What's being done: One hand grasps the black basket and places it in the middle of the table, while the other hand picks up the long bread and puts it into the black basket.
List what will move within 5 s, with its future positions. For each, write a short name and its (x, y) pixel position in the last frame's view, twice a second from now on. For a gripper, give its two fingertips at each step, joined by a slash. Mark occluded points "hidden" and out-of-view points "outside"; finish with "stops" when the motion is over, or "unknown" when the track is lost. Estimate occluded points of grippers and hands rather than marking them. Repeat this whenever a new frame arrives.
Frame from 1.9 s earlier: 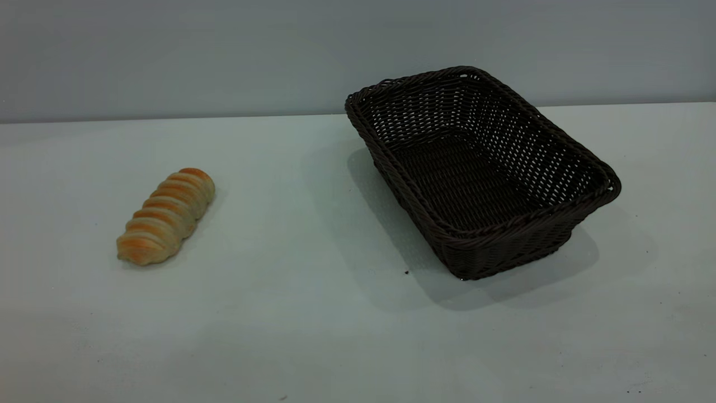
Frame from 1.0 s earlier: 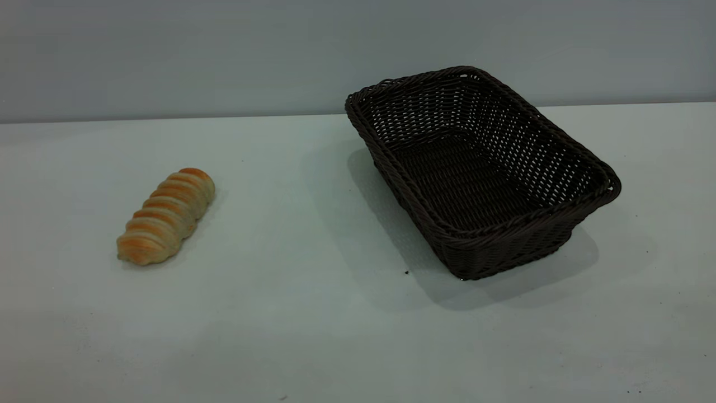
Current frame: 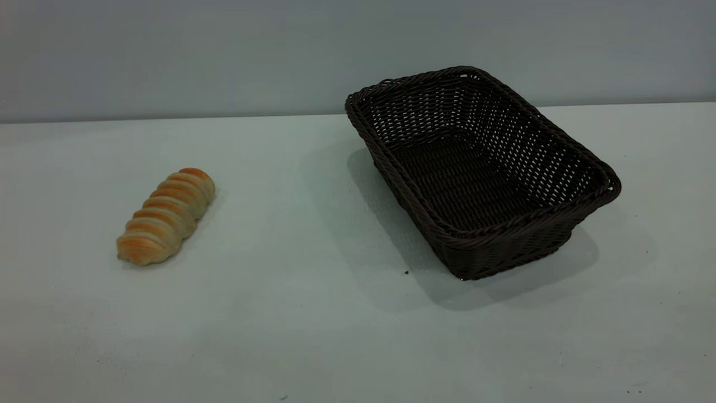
black wicker basket: (481, 172) (481, 172) (481, 172) (481, 172) (481, 172) (481, 172) (481, 172) (471, 168) (427, 180) (378, 220) (354, 244)
robot's right gripper: outside outside outside (543, 169)/(597, 171) (517, 202)/(572, 225) (505, 193)/(549, 229) (510, 194)/(552, 231) (545, 209)/(575, 242) (543, 179)/(550, 184) (502, 171)/(509, 173) (480, 211)/(488, 213)

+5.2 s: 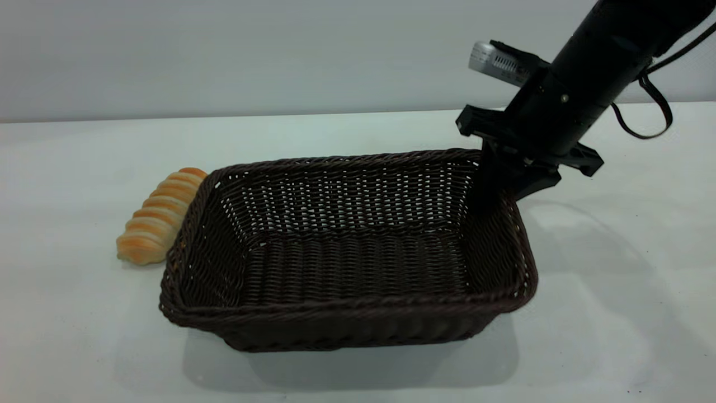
long striped bread: (166, 216) (166, 216) (166, 216) (166, 216) (166, 216) (166, 216) (184, 166) (245, 93) (323, 209) (312, 280) (312, 280)
robot's left gripper: outside outside outside outside (85, 152)/(124, 150) (141, 222)/(175, 220) (147, 124)/(151, 123) (240, 88)/(244, 87) (312, 183)/(326, 183) (222, 85)/(254, 94) outside
robot's right gripper: (474, 203)/(488, 206) (479, 118)/(510, 134) outside outside outside outside outside outside outside outside outside

